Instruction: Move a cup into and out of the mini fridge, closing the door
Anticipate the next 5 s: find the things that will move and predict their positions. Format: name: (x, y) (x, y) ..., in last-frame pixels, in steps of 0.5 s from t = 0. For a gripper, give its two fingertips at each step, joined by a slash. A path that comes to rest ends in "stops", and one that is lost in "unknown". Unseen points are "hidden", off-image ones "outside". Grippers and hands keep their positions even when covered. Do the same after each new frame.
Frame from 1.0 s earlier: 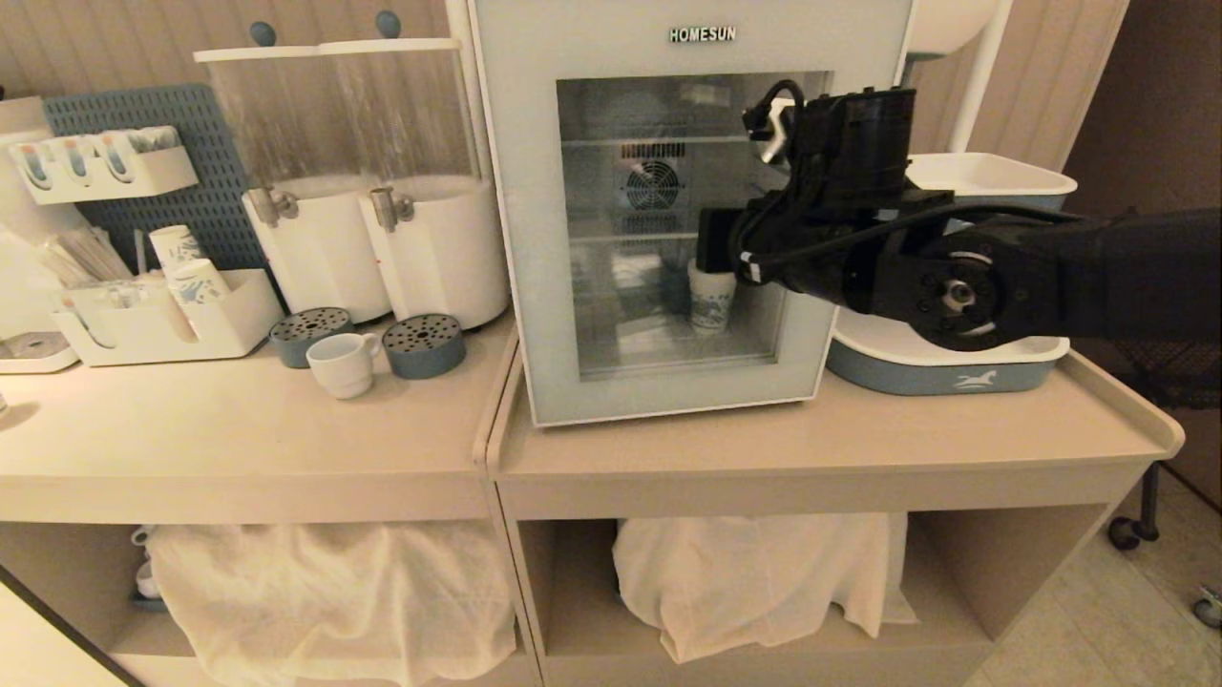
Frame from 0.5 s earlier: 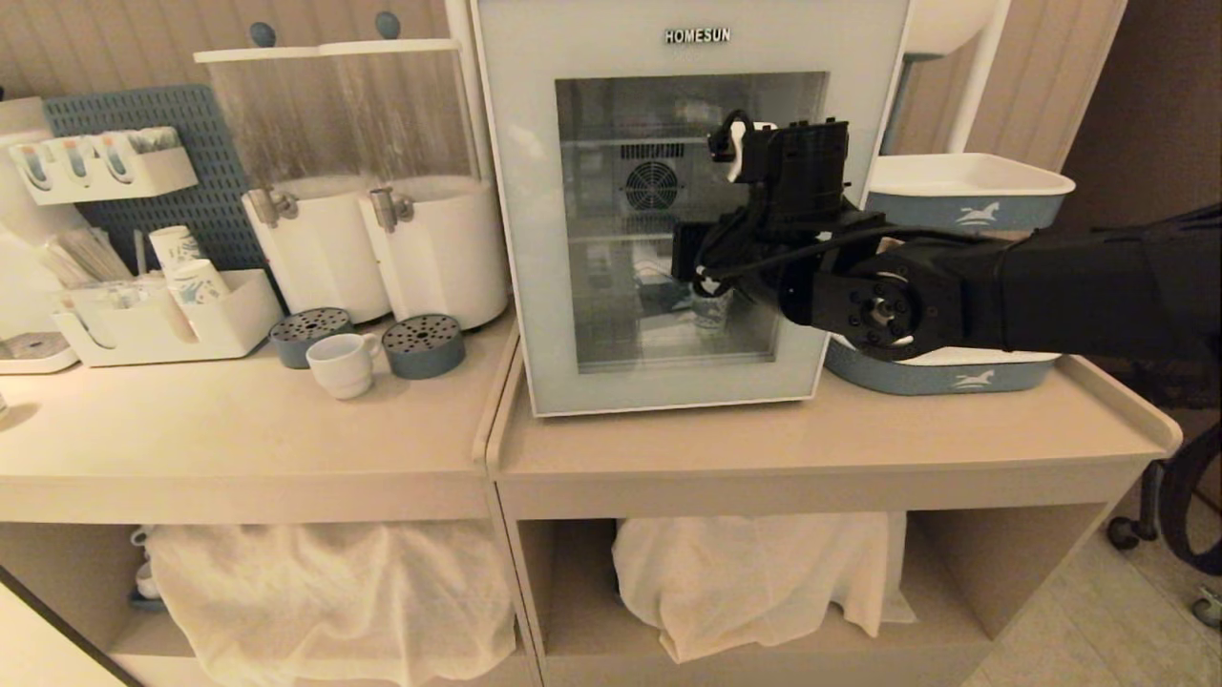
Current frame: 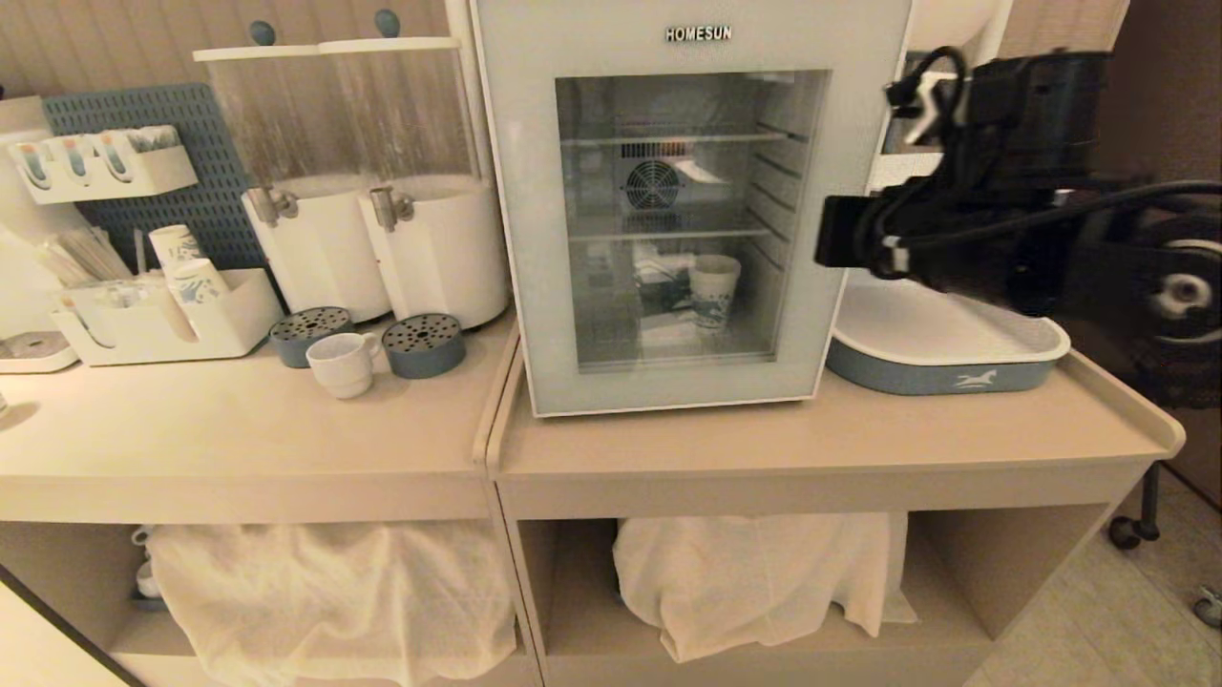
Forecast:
mini fridge glass door: (684, 202) (684, 202) (684, 202) (684, 202) (698, 202) (717, 202) (735, 202) (824, 204) (914, 206) (1001, 209) (1076, 213)
robot's right gripper: (830, 240)/(832, 240) outside outside outside outside outside stops

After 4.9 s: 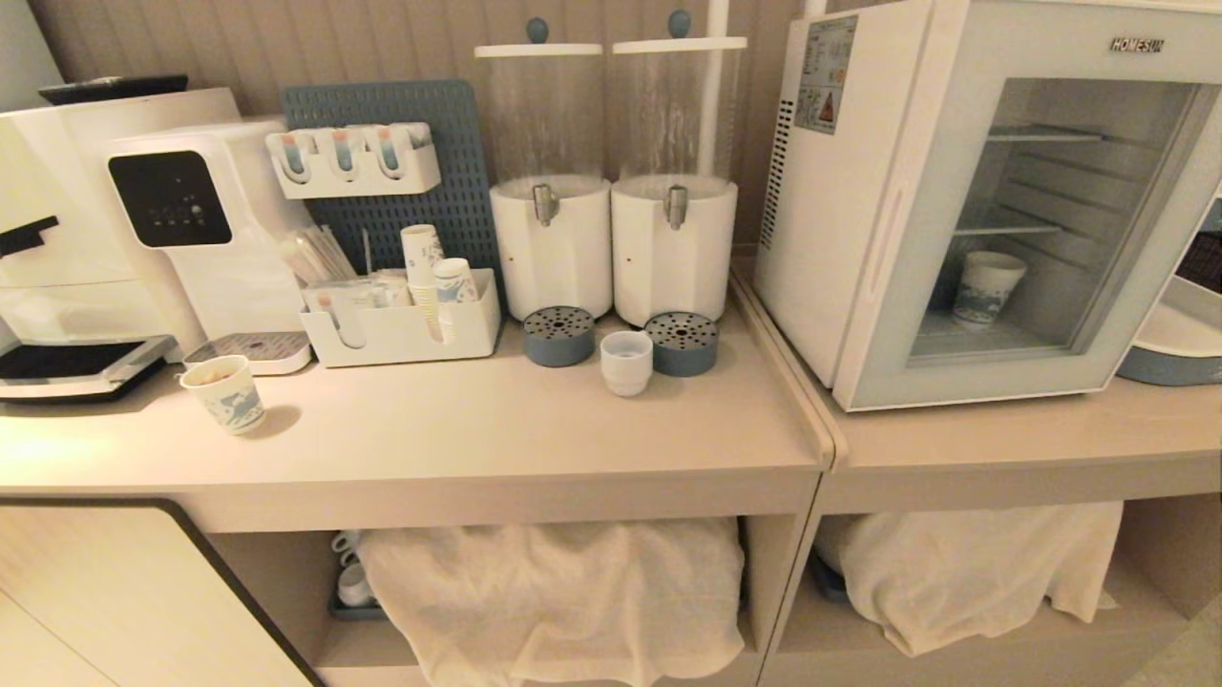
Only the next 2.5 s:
mini fridge glass door: (1058, 212) (1126, 215) (1161, 233) (1181, 287) (1193, 332) (1197, 343)

